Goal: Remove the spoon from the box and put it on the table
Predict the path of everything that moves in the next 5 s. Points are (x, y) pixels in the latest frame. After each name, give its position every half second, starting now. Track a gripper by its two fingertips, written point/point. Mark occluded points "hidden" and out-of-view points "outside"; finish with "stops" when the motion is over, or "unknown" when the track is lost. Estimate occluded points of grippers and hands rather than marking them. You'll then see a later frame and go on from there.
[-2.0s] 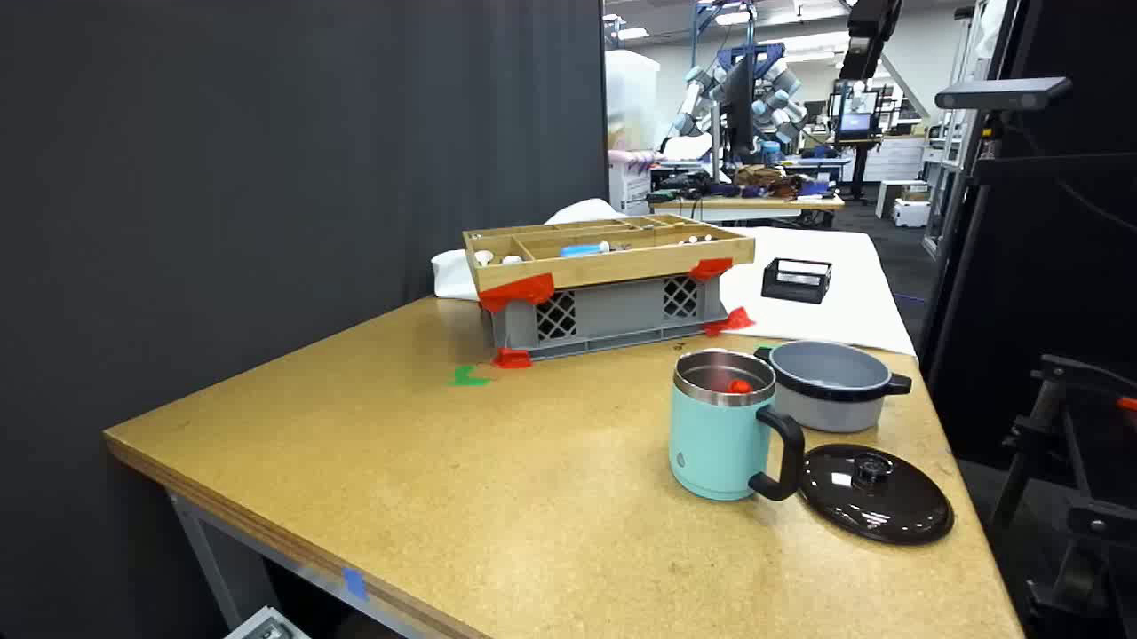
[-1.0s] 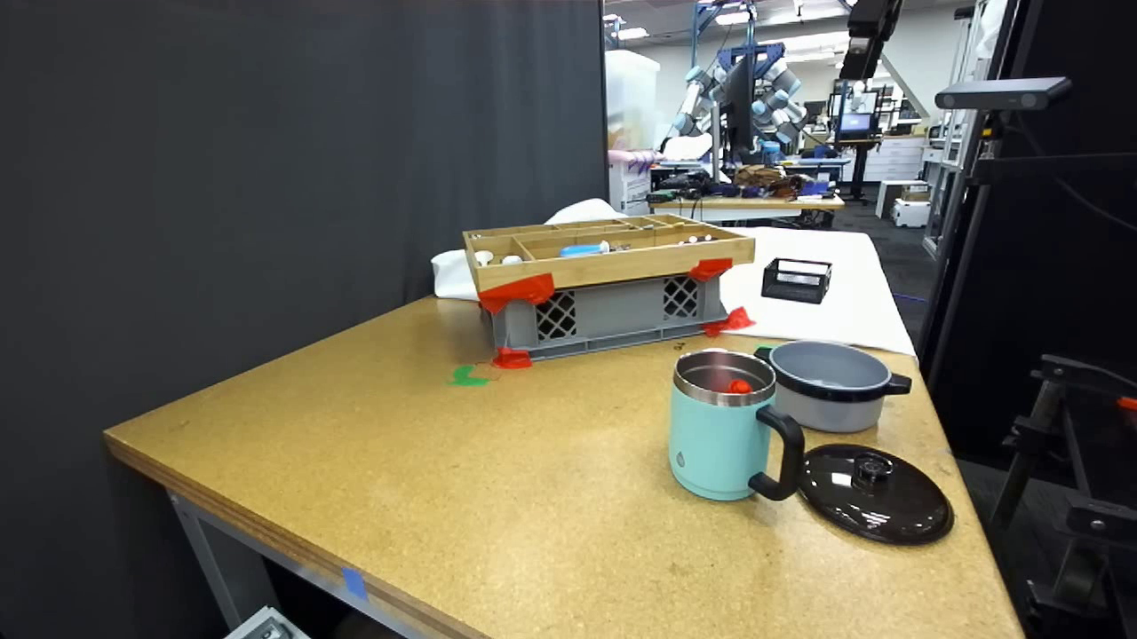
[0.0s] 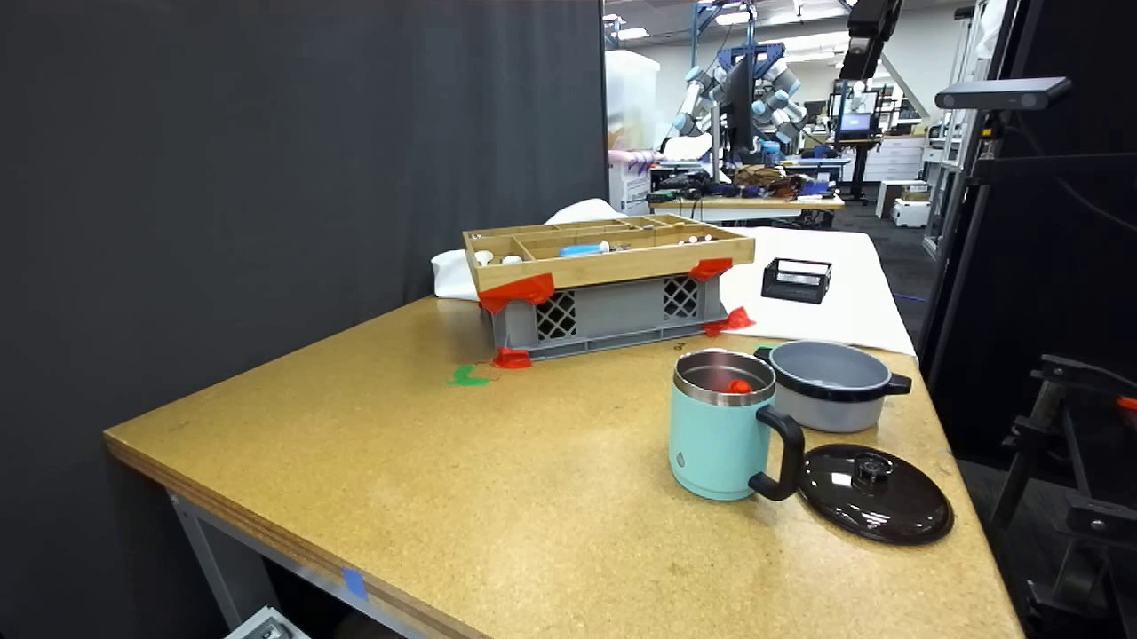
gripper: (861, 75)/(851, 78) (841, 92)/(816, 95) (766, 99)/(709, 95) (727, 101)/(664, 99) (727, 115)/(661, 113) (690, 174)/(631, 169) (666, 198)/(620, 190) (654, 230)/(624, 220) (642, 241)/(624, 227) (641, 242)/(628, 230) (645, 248)/(633, 236)

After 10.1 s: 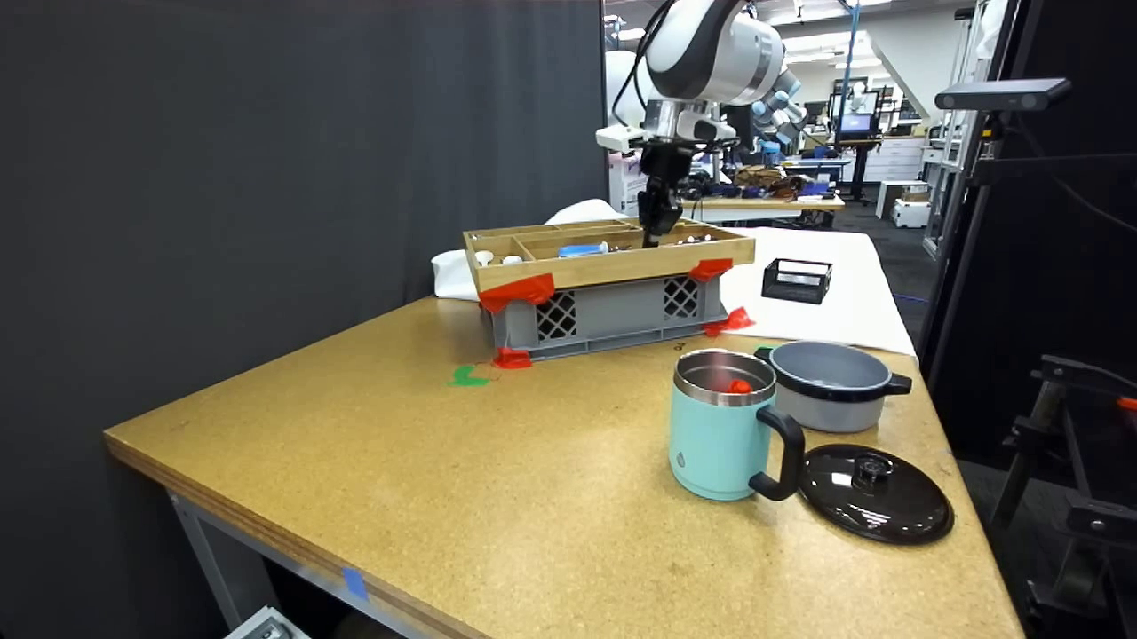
metal spoon: (650, 247) (650, 247) (650, 247) (650, 247) (653, 247) (652, 233) (648, 216) (651, 218) (653, 272) (652, 339) (636, 391)
gripper: (649, 254)/(649, 254) (648, 251)/(648, 251) (638, 224)/(637, 222) (668, 243)/(653, 232) (677, 254)/(668, 249) (671, 250)/(669, 248) (651, 195)/(649, 193) (661, 210)/(658, 208) (681, 261)/(677, 260) (670, 336)/(665, 334) (652, 373)/(638, 366)

